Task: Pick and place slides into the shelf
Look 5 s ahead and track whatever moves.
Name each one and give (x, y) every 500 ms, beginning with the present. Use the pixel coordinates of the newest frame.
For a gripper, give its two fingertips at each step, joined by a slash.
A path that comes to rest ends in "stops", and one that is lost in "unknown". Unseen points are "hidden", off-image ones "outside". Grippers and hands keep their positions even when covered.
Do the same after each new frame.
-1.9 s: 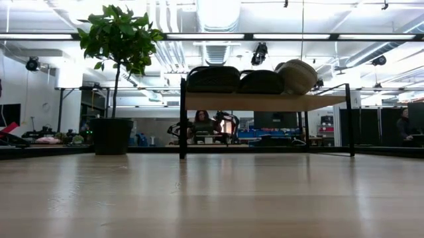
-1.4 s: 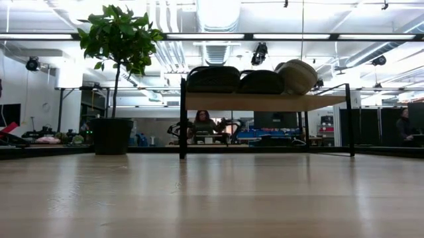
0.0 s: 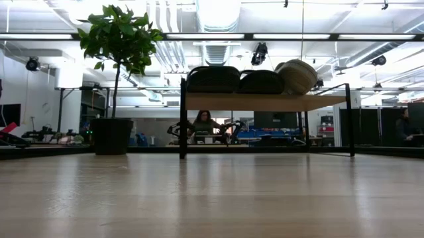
beige slide sandal: hidden hidden hidden (318, 8) (331, 22) (326, 33) (322, 43) (323, 52) (322, 61) (319, 68) (318, 72)
robot's right gripper: outside outside outside outside outside outside (320, 20)/(321, 19) (318, 32)/(319, 31) (318, 47)/(319, 46) (312, 62)/(313, 61) (308, 75)/(310, 74)

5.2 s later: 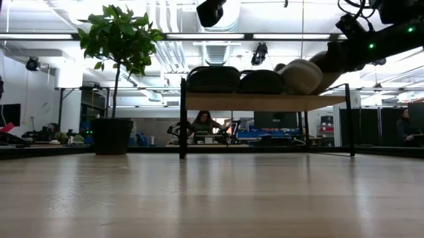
robot's right gripper: (307, 76)/(311, 76) (306, 78)/(313, 81) (304, 72)/(311, 76) (304, 59)/(310, 64) (308, 47)/(313, 52) (309, 38)/(315, 48) (312, 4)/(316, 24) outside outside outside outside

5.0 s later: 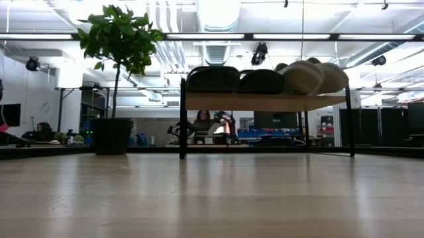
robot's left gripper: outside outside outside outside outside outside outside (134, 12)/(134, 12) (112, 41)/(112, 41) (105, 41)/(105, 41) (111, 58)/(111, 58)

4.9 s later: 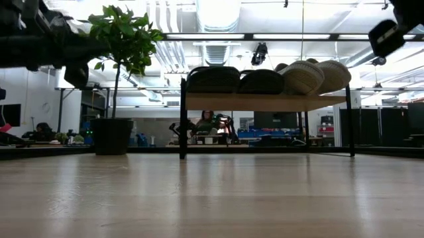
robot's left gripper: (110, 53)/(110, 53) (110, 69)/(110, 69) (111, 73)/(111, 73) (106, 79)/(106, 79) (107, 86)/(107, 86) stops
robot's right gripper: outside (404, 16)/(404, 16) (417, 14)/(417, 14) (408, 17)/(407, 17) (407, 25)/(407, 26) stops

